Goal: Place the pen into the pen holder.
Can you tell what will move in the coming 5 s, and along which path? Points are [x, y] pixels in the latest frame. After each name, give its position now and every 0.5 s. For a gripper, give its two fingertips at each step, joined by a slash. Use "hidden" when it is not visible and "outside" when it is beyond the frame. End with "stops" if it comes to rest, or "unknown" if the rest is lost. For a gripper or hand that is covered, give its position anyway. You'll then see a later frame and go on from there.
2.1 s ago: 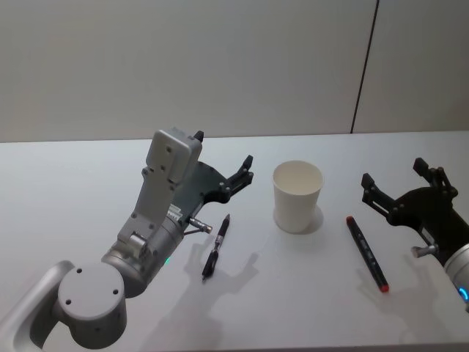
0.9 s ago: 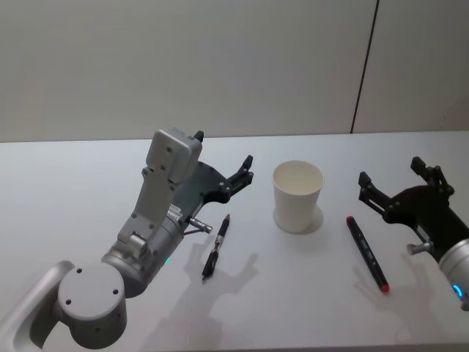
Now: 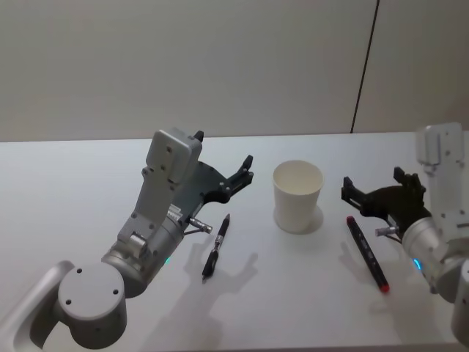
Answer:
black marker with red ends: [367, 254] [367, 254] [367, 254] [367, 254] [367, 254] [360, 255] [356, 242] [356, 210] [358, 172] [349, 142] [328, 138]
robot's right gripper: [346, 182]/[394, 172] [341, 208]/[386, 201] [341, 227]/[384, 222] [343, 237]/[378, 233] [351, 241]/[366, 239] [347, 242]/[355, 241] [343, 226]/[351, 224] [345, 192]/[353, 190] [347, 155]/[355, 153] [336, 122]/[344, 119] [315, 120]/[323, 117]

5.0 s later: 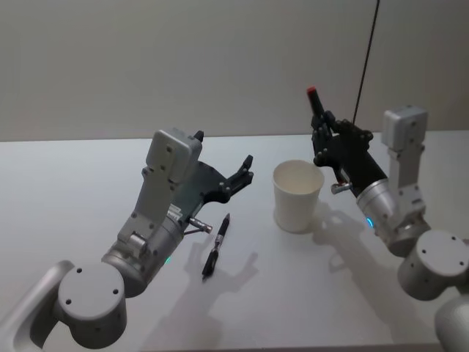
black marker with red ends: [328, 138] [311, 155] [295, 172] [285, 189] stops
robot's left gripper: [199, 136]/[246, 160] [199, 136]/[246, 160] [199, 136]/[246, 160] [199, 136]/[246, 160] [199, 136]/[246, 160] [199, 136]/[246, 160] [199, 136]/[246, 160] [199, 136]/[246, 160] [199, 136]/[246, 160] [200, 145]/[246, 165] [196, 170]/[239, 183]
robot's right gripper: [315, 120]/[323, 117] [298, 122]/[306, 119] [283, 119]/[294, 115] [269, 122]/[298, 111] [266, 121]/[306, 107] [288, 116]/[330, 105] [329, 127]/[374, 121] [359, 145]/[405, 140] [368, 152]/[415, 148] [371, 155]/[418, 150] [372, 155]/[419, 151]

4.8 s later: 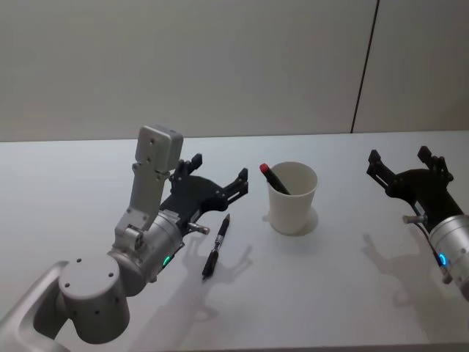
black and silver ballpoint pen: [216, 248] [216, 248] [216, 248] [216, 248] [216, 248] [216, 248] [216, 248] [217, 248] [211, 236] [205, 221] [198, 205]
robot's left gripper: [198, 159]/[242, 174] [192, 189]/[233, 200] [189, 212]/[227, 222] [190, 226]/[228, 238] [194, 237]/[232, 253] [198, 244]/[232, 261] [203, 254]/[222, 264] [206, 258]/[217, 264] [204, 255]/[211, 258] [199, 244]/[206, 248] [184, 221]/[192, 225]

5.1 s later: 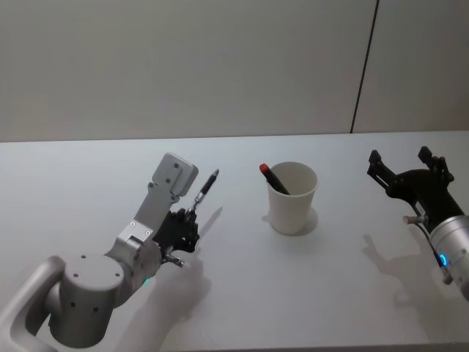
black and silver ballpoint pen: [196, 202] [195, 175] [214, 145] [241, 126] [259, 116] [271, 110] [276, 108] stops
robot's left gripper: [182, 216]/[189, 220] [181, 187]/[189, 191] [198, 160]/[207, 165] [222, 142]/[230, 148] [245, 130]/[253, 138] [254, 126]/[261, 135] stops
robot's right gripper: [372, 155]/[420, 151] [372, 155]/[420, 151] [372, 155]/[420, 151] [372, 155]/[420, 151] [372, 155]/[420, 151] [369, 154]/[416, 149] [359, 150]/[403, 140] [356, 150]/[396, 131] [364, 147]/[395, 117] [353, 128]/[385, 95] [316, 107]/[355, 78]

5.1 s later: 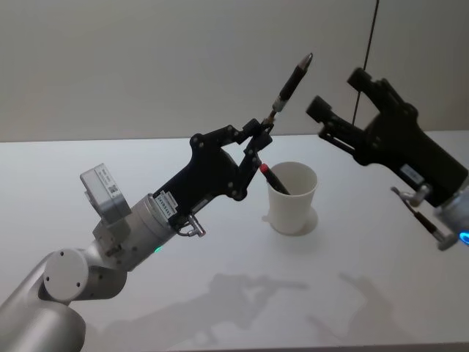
black and silver ballpoint pen: [276, 108] [276, 108] [276, 108] [276, 107] [276, 105] [282, 100] [300, 96] [332, 99] [344, 109] [333, 122] [312, 142]
robot's left gripper: [257, 125]/[264, 134] [257, 125]/[264, 134] [257, 125]/[264, 134] [257, 125]/[264, 134] [255, 120]/[269, 136] [247, 108]/[279, 147] [243, 105]/[282, 152] stops
robot's right gripper: [310, 104]/[349, 76] [280, 95]/[322, 69] [264, 89]/[295, 71] [265, 85]/[276, 78] [269, 80]/[275, 76] [274, 77]/[280, 73] [294, 73]/[300, 69] [329, 75]/[335, 72] [342, 89]/[349, 87] [328, 103]/[334, 101] [303, 118]/[309, 116]

